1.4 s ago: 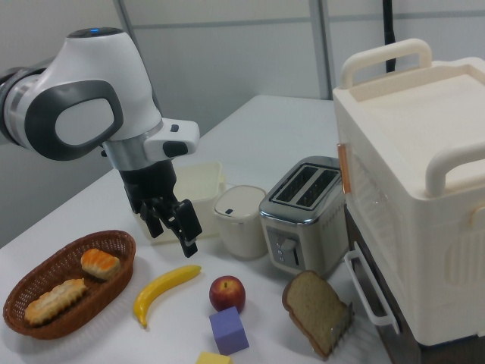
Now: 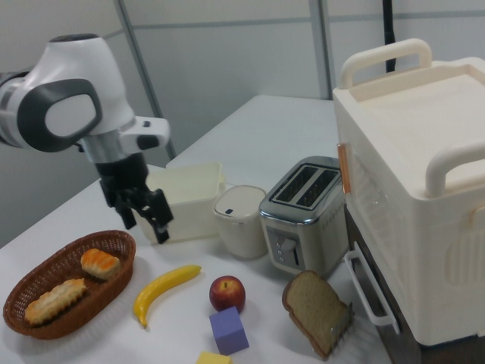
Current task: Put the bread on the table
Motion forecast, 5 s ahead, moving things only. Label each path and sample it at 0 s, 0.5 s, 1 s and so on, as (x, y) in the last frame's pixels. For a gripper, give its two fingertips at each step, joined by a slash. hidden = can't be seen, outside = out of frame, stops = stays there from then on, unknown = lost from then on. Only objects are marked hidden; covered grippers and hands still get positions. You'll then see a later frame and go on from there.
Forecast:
long ridged bread roll: (55, 301) (55, 301) (55, 301) (55, 301) (55, 301) (54, 296) (53, 291) (75, 281) (118, 268) (132, 289) (146, 311)
gripper: (162, 240)/(133, 227) (104, 228)/(81, 219) (57, 253)/(39, 244) (54, 285)/(37, 275) (65, 300)/(50, 285) (67, 309)/(53, 294) (62, 303)/(56, 298) (60, 275)/(57, 272) (122, 266)/(117, 263) (189, 280)/(169, 271) (216, 266)/(188, 250)

